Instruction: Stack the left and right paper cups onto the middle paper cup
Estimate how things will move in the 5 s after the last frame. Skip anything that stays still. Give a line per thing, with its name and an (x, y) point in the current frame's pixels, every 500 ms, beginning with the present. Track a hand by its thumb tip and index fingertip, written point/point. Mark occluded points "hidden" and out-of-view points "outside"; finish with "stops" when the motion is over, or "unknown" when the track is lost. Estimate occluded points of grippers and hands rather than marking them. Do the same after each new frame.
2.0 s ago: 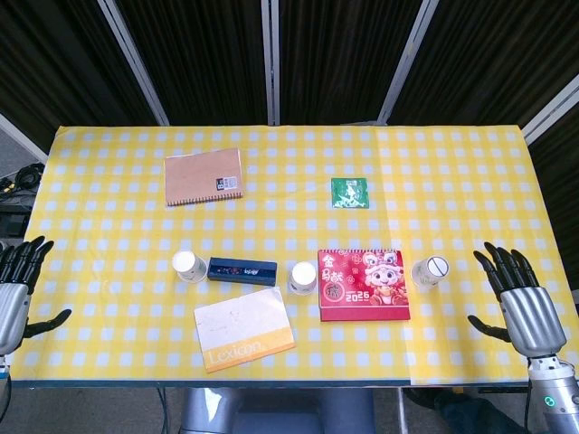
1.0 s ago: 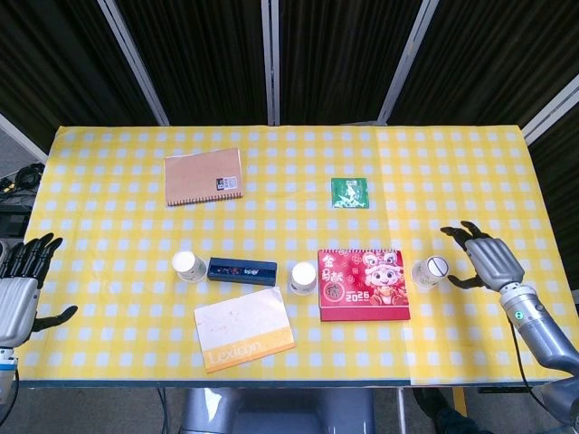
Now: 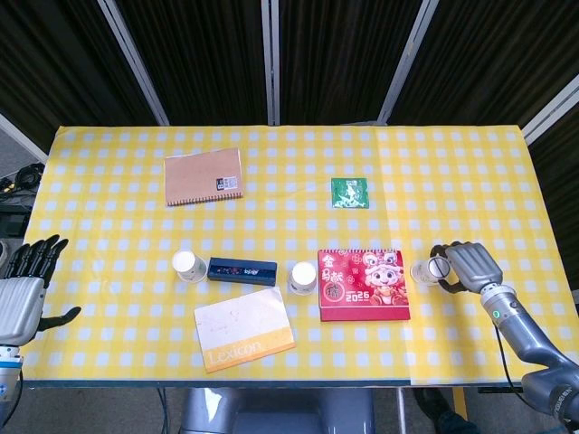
white paper cup with a black line on its base: (430, 270) (409, 264) (345, 263) (322, 271) (308, 274) (303, 276) stops
left robot hand: (81, 308)/(68, 240) (83, 309)/(71, 241) (81, 311)/(70, 241) (80, 311)/(68, 241) (79, 311)/(66, 241) (79, 311)/(66, 241) (77, 310)/(65, 239) (98, 299)/(98, 232) (143, 289)/(165, 230) (172, 280)/(196, 240) (183, 273)/(201, 244)
right robot hand: (440, 280)/(432, 255) (421, 276)/(411, 250) (361, 274)/(344, 247) (336, 280)/(319, 254) (322, 284)/(305, 259) (316, 281)/(290, 242) (335, 279)/(305, 233) (428, 282)/(407, 221) (455, 323)/(446, 260) (455, 325)/(448, 262) (458, 321)/(453, 259)

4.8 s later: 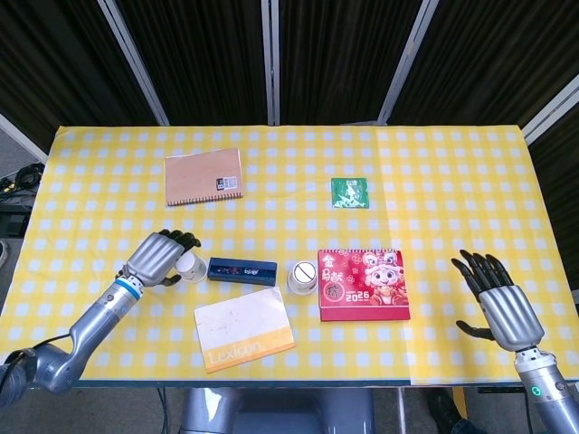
white paper cup with a plain base: (189, 266) (195, 257) (232, 257) (289, 267) (300, 270) (301, 270) (301, 270) (298, 267) (300, 268) (303, 273) (305, 276)
left robot hand: (180, 277)/(200, 245) (187, 268)/(202, 242) (222, 267)/(239, 245) (278, 278)/(303, 257) (293, 282)/(318, 262) (294, 281)/(322, 257) (290, 282)/(336, 241) (283, 269)/(315, 241) (282, 267)/(311, 250) (294, 275)/(323, 258) (299, 282)/(327, 267)
right robot hand: (457, 322)/(451, 259) (459, 320)/(456, 257) (464, 317)/(465, 253) (473, 311)/(477, 246) stops

